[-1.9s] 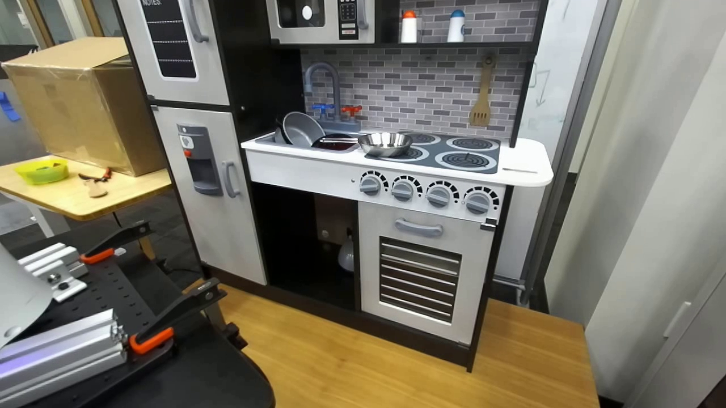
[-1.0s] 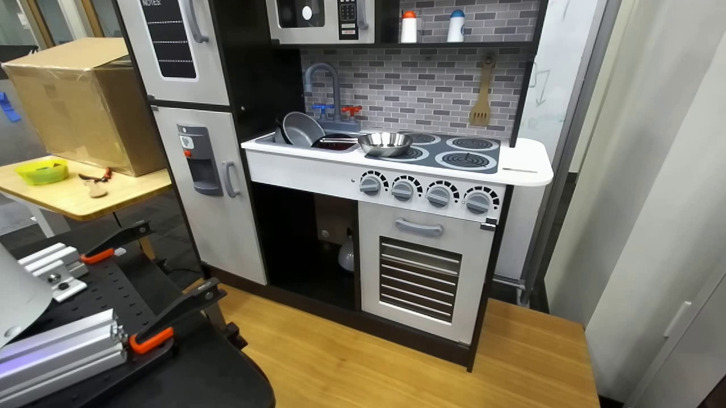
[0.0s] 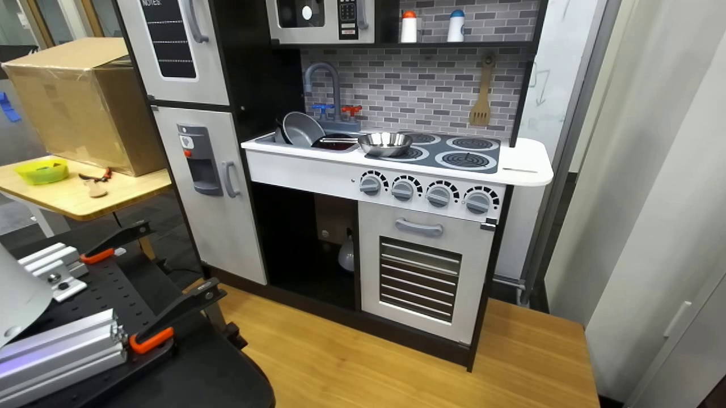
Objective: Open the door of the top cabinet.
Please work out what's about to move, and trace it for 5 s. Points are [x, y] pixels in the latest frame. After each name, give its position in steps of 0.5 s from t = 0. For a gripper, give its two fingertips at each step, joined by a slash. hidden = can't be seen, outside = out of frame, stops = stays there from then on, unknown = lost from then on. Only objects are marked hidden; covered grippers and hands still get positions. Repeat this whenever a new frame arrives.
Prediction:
gray toy microwave door: [321, 16] [321, 16] [321, 16] [321, 16] [321, 16] [320, 16] [314, 16] [303, 16] [287, 16] [280, 16] [279, 16]
black robot gripper: outside [335, 9]/[332, 0] [353, 6]/[343, 0] [370, 5]/[347, 0] [372, 13]/[352, 4] [367, 17]/[357, 9] [352, 15]/[344, 9] [328, 14]/[320, 8] [294, 12]/[286, 6] [279, 9]/[271, 3] [278, 10]/[269, 4]

